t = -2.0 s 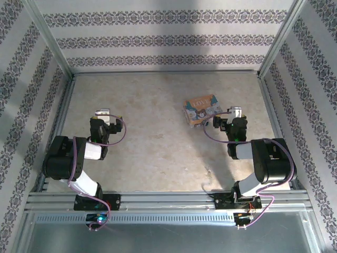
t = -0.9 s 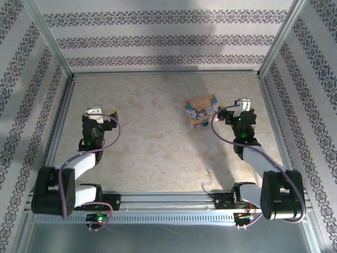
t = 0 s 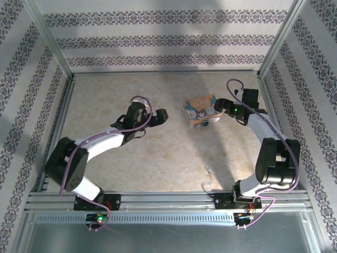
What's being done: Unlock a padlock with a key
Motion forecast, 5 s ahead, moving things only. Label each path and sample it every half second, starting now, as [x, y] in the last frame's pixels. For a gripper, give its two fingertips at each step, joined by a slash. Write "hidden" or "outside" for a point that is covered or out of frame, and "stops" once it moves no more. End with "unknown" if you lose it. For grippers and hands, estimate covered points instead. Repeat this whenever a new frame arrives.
orange LOVE tin box: [202, 110] [202, 110] [203, 110] [187, 119] [175, 124] [171, 125] stops
small blue padlock: [205, 123] [205, 123] [206, 123] [184, 132] [168, 137] [164, 138] stops
robot's left gripper: [153, 116]/[167, 112] [183, 112]/[196, 107] [189, 112]/[201, 106] [175, 114]/[188, 108] [159, 116]/[172, 110] [144, 112]/[156, 105] [116, 120]/[132, 115] [110, 123]/[126, 116] stops
robot's right gripper: [217, 104]/[231, 110] [212, 101]/[225, 107] [207, 103]/[219, 110] [190, 120]/[203, 125] [171, 133]/[185, 136] [182, 133]/[198, 136] [204, 162]/[215, 164] [209, 172]/[216, 173] [206, 171]/[212, 172] [206, 171]/[210, 172] [207, 171]/[208, 171]

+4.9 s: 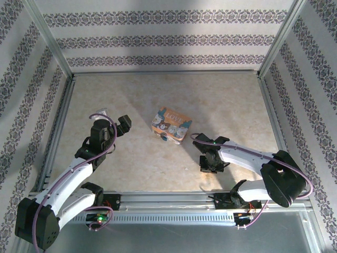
small silver key: hidden hidden hidden hidden [153, 118] [146, 116] [140, 115] [138, 115] hidden [134, 107] [142, 112]
robot's left gripper: [110, 122]/[126, 115] [109, 121]/[126, 115] [119, 123]/[132, 117] [131, 119]/[136, 109] [141, 120]/[139, 107] [144, 121]/[140, 108] [143, 119]/[139, 108] [142, 114]/[139, 108] [140, 112]/[140, 112] [134, 103]/[134, 103] [143, 102]/[143, 102]
robot's right gripper: [207, 171]/[209, 171] [207, 170]/[207, 170] [203, 150]/[203, 150] [187, 125]/[187, 125] [160, 121]/[160, 121] [144, 116]/[145, 116] [139, 115]/[139, 115] [138, 114]/[138, 114] [140, 115]/[140, 115] [150, 115]/[156, 111] [154, 118]/[158, 115]

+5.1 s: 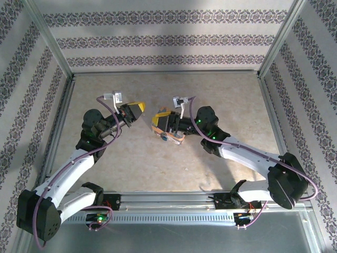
small silver key: [144, 113] [145, 114] [145, 114] [145, 115] [146, 118] [147, 127] [147, 135] [158, 143] hidden hidden hidden
robot's left gripper: [144, 103]/[145, 103] [146, 103]/[146, 103] [147, 103]/[147, 103] [147, 104]/[147, 104] [147, 104]/[147, 104] [135, 101]/[140, 106] [139, 126]/[147, 128] [149, 139]/[157, 141] [158, 140]/[165, 143] [162, 136]/[169, 141] [165, 136]/[171, 140]
robot's right gripper: [153, 119]/[156, 116] [145, 119]/[147, 117] [143, 115]/[144, 114] [143, 115]/[144, 114] [144, 114]/[144, 114] [155, 121]/[155, 121] [172, 127]/[172, 127] stops

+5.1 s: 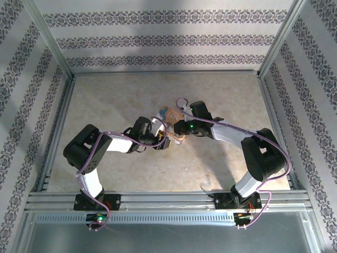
robot's left gripper: [166, 136]/[172, 141] [168, 137]/[174, 140] [168, 135]/[172, 137] [170, 135]/[173, 135] [173, 137]/[175, 136] stops
robot's right gripper: [173, 129]/[173, 129] [173, 129]/[173, 129] [173, 128]/[173, 128] [175, 131]/[176, 131] [181, 151]/[182, 150] [180, 150]/[180, 150] [179, 148]/[179, 148] [178, 146]/[178, 145] [178, 144]/[178, 144] [177, 143]/[177, 143] [176, 141]/[176, 141]

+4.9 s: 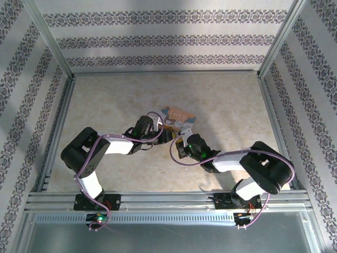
small blue padlock: [176, 133] [176, 132] [175, 131] [174, 133] [172, 135] [169, 137] stops
robot's left gripper: [174, 136]/[175, 135] [174, 134]/[176, 134] [173, 133]/[175, 132] [172, 138]/[176, 136] [158, 131]/[164, 129] [149, 137]/[155, 132] [148, 138]/[153, 133] [153, 138]/[157, 132] [162, 141]/[164, 135] [165, 139]/[166, 134] [167, 137]/[168, 134]
robot's right gripper: [176, 142]/[176, 142] [175, 138]/[175, 138] [174, 136]/[174, 136] [174, 140]/[174, 140] [173, 140]/[173, 140] [169, 143]/[169, 142] stops

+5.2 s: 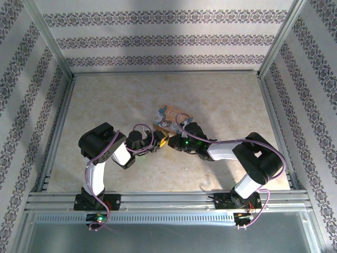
robot's left gripper: [167, 137]/[168, 134] [166, 133]/[167, 133] [166, 133]/[166, 132] [165, 133]/[165, 132] [163, 133]/[163, 132] [163, 131]/[163, 130] stops
robot's right gripper: [167, 142]/[167, 142] [167, 138]/[169, 139] [179, 135]/[185, 134] [179, 139]/[187, 130] [176, 151]/[180, 133] [171, 152]/[174, 132] [167, 147]/[169, 134] [165, 144]/[166, 135] [165, 141]/[166, 134] [165, 137]/[165, 134] [165, 134]/[165, 134]

